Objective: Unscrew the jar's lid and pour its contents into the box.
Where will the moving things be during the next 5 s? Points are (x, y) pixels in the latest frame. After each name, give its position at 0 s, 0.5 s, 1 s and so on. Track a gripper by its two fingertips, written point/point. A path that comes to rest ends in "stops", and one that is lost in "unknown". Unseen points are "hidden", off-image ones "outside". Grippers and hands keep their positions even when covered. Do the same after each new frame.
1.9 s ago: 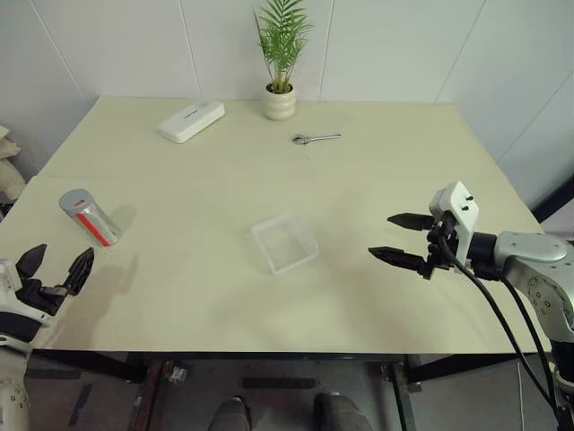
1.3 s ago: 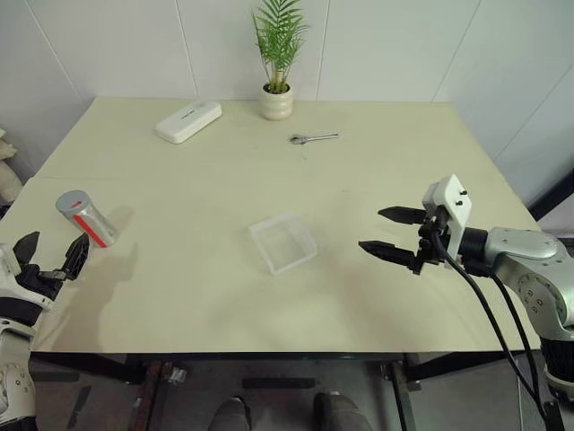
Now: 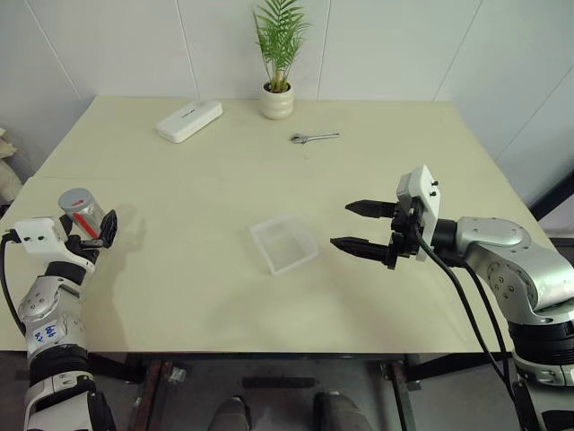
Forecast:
silver jar with red stripe: (92, 219) (101, 215) (122, 205) (194, 201) (247, 203) (266, 205) (269, 209) (271, 211) (270, 210) (269, 220) (269, 231)
grey lid with red arrow: (75, 198) (86, 193) (110, 183) (187, 177) (242, 177) (263, 179) (267, 183) (269, 185) (269, 184) (267, 193) (266, 204)
left gripper: (71, 212)/(114, 210) (82, 208)/(106, 207) (102, 197)/(128, 199) (178, 187)/(199, 200) (234, 185)/(249, 203) (255, 187)/(268, 206) (257, 191)/(270, 211) (259, 192)/(271, 213) (259, 192)/(270, 212) (258, 200)/(268, 222) (258, 210)/(267, 234)
right gripper: (344, 207)/(330, 241) (343, 206)/(328, 239) (343, 204)/(327, 237) (316, 178)/(289, 209) (294, 165)/(257, 191) (286, 163)/(244, 186) (282, 164)/(243, 190) (278, 168)/(241, 193) (273, 170)/(244, 192) (267, 178)/(246, 204) (259, 188)/(243, 222)

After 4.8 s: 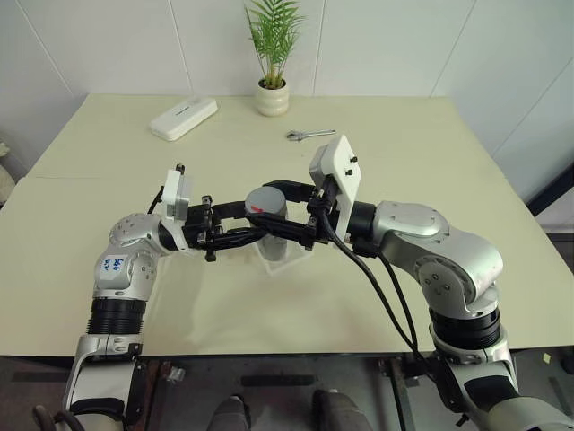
silver jar with red stripe: (269, 228) (269, 234) (270, 241) (267, 243) (265, 240) (267, 240) (264, 239) (260, 238) (259, 238) (266, 237) (269, 241)
grey lid with red arrow: (265, 201) (266, 207) (266, 214) (265, 216) (264, 214) (267, 214) (263, 213) (259, 212) (257, 211) (265, 211) (268, 214)
left gripper: (258, 208)/(267, 232) (258, 212)/(266, 238) (258, 217)/(264, 245) (255, 218)/(260, 248) (254, 216)/(257, 246) (257, 215)/(261, 245) (254, 216)/(261, 242) (250, 215)/(258, 241) (249, 214)/(257, 241) (256, 214)/(260, 242) (259, 216)/(265, 246)
right gripper: (261, 186)/(244, 215) (255, 191)/(242, 231) (250, 197)/(239, 246) (245, 196)/(236, 252) (243, 187)/(231, 240) (247, 181)/(231, 229) (264, 181)/(249, 227) (291, 172)/(272, 215) (300, 169)/(280, 212) (248, 189)/(236, 241) (238, 183)/(227, 232)

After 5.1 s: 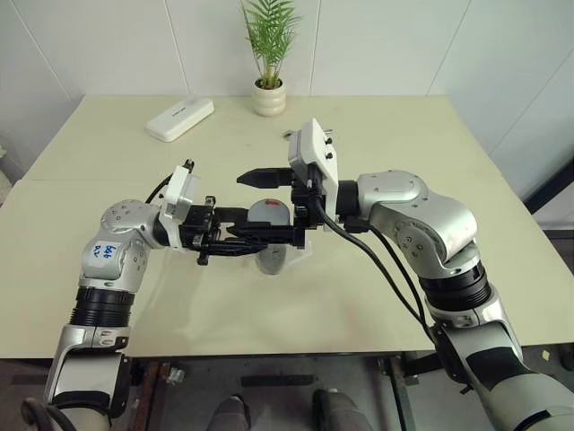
right gripper: (236, 181)/(226, 229) (251, 184)/(240, 232) (268, 186)/(257, 233) (291, 190)/(278, 234) (315, 182)/(297, 224) (302, 163)/(282, 206) (265, 175)/(247, 219) (259, 181)/(242, 225) (269, 185)/(254, 229) (271, 189)/(257, 234) (273, 188)/(258, 234)

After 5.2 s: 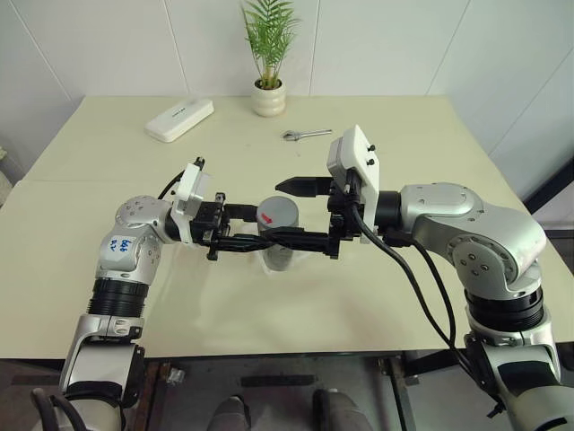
silver jar with red stripe: (278, 238) (278, 238) (278, 238) (278, 238) (278, 237) (279, 238) (277, 251) (252, 222) (228, 194) (222, 178) (237, 191)
grey lid with red arrow: (277, 213) (277, 213) (278, 212) (278, 212) (278, 210) (278, 211) (290, 169) (320, 207) (350, 244) (359, 261) (357, 262)
left gripper: (268, 214)/(275, 242) (268, 214)/(275, 242) (268, 213)/(276, 241) (268, 213)/(276, 241) (268, 212)/(276, 241) (269, 213)/(277, 242) (271, 229)/(275, 257) (244, 205)/(253, 228) (218, 180)/(230, 199) (216, 166)/(226, 186) (243, 178)/(243, 204)
right gripper: (274, 187)/(260, 233) (274, 189)/(261, 233) (274, 192)/(262, 230) (274, 194)/(263, 228) (273, 193)/(264, 227) (273, 194)/(265, 228) (286, 150)/(275, 185) (319, 191)/(305, 217) (351, 232)/(334, 249) (369, 247)/(350, 269) (375, 253)/(363, 293)

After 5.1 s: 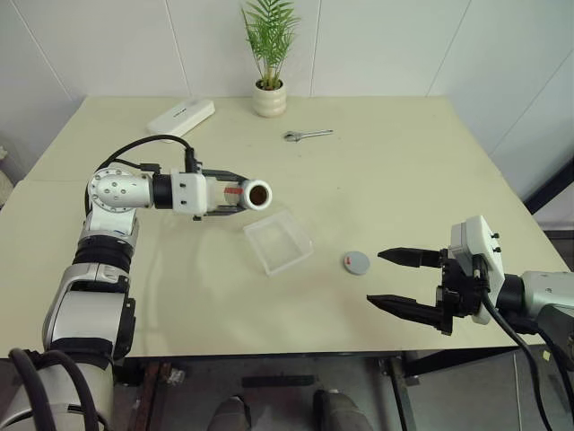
silver jar with red stripe: (240, 194) (265, 180) (277, 191) (276, 184) (266, 163) (257, 141) (168, 137) (154, 161) (223, 162) (273, 164) (279, 160)
small dark seed: hidden hidden hidden hidden hidden hidden hidden hidden hidden (296, 203) (294, 237)
left gripper: (248, 181)/(247, 207) (265, 191)/(274, 184) (274, 207)/(283, 203) (274, 202)/(281, 197) (266, 183)/(274, 173) (259, 164)/(266, 149) (162, 123)/(181, 140) (141, 151)/(159, 157) (233, 154)/(235, 174) (275, 175)/(283, 177) (279, 180)/(287, 168)
right gripper: (377, 254)/(366, 297) (373, 244)/(361, 287) (364, 241)/(354, 283) (359, 239)/(349, 281) (356, 236)/(347, 277) (352, 233)/(344, 273) (350, 229)/(345, 270) (353, 230)/(350, 272) (356, 234)/(357, 277) (357, 234)/(354, 277) (357, 233)/(352, 275)

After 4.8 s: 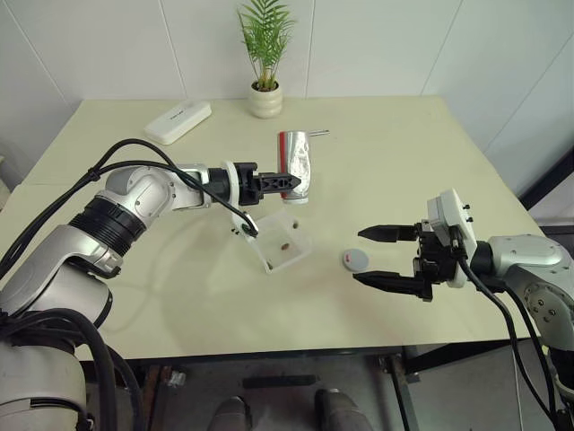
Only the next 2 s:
silver jar with red stripe: (294, 167) (257, 150) (205, 188) (204, 200) (205, 212)
small dark seed: (295, 224) (293, 255) stops
left gripper: (292, 186)/(301, 181) (259, 171)/(266, 149) (193, 177)/(213, 186) (191, 190)/(220, 203) (188, 198)/(223, 216)

